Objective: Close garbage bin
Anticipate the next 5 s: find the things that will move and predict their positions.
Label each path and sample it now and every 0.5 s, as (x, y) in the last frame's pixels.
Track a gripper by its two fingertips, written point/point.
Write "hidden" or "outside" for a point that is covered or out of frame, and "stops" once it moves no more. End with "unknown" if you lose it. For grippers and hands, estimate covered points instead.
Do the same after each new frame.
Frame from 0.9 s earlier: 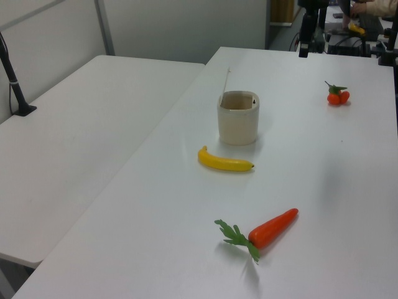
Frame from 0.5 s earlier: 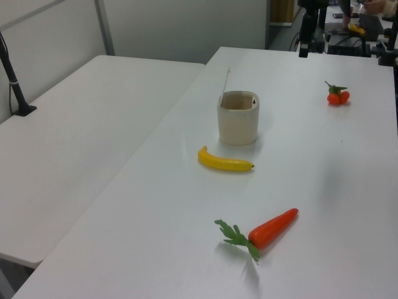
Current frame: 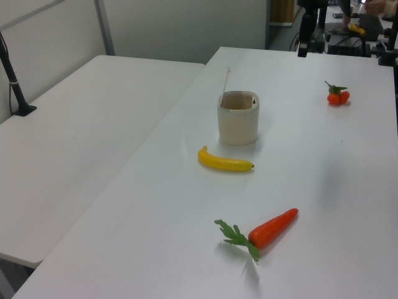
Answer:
cream garbage bin lid: (225, 87) (225, 87) (225, 87) (225, 87) (225, 87) (225, 87) (225, 87) (226, 87) (229, 90) (233, 93) (237, 97)
gripper: (306, 47)/(301, 57) (304, 52)/(302, 59) (302, 56)/(302, 56) (287, 53)/(287, 53) (257, 47)/(257, 47) (239, 47)/(239, 47) (225, 55)/(224, 55) (223, 65)/(223, 65) (231, 74)/(231, 75) (243, 79)/(243, 79) (249, 88)/(249, 89)

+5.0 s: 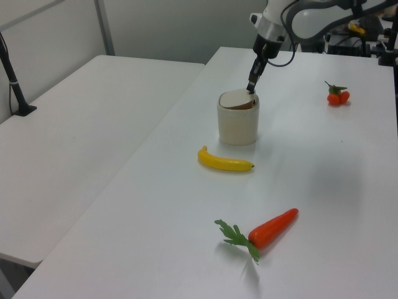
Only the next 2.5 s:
gripper: (250, 89)/(249, 90) (252, 97)/(252, 97) (252, 97)/(252, 97) (260, 78)/(259, 80) (287, 53)/(278, 61) (305, 41)/(296, 49)

